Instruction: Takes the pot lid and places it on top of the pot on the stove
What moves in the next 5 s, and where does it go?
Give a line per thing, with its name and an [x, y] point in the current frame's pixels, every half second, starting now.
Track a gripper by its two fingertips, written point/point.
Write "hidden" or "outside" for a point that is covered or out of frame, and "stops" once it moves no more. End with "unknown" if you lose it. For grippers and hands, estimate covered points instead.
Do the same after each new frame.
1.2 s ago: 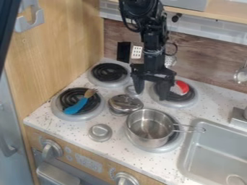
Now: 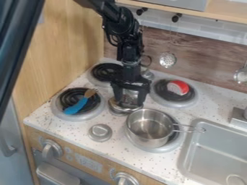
silver pot lid: [125, 104] [126, 104] [127, 105] [128, 96] [135, 84] [145, 88] [149, 102] [154, 115] [155, 123] [152, 123] [150, 123]
black robot gripper: [118, 102]/[140, 106] [118, 102]/[137, 105] [121, 103]/[133, 105] [124, 94]/[131, 95] [131, 82]/[138, 84] [140, 87]/[148, 89] [145, 102]/[152, 104] [149, 116]/[157, 118] [151, 124]/[158, 126] [148, 122]/[156, 124] [146, 121]/[155, 123]

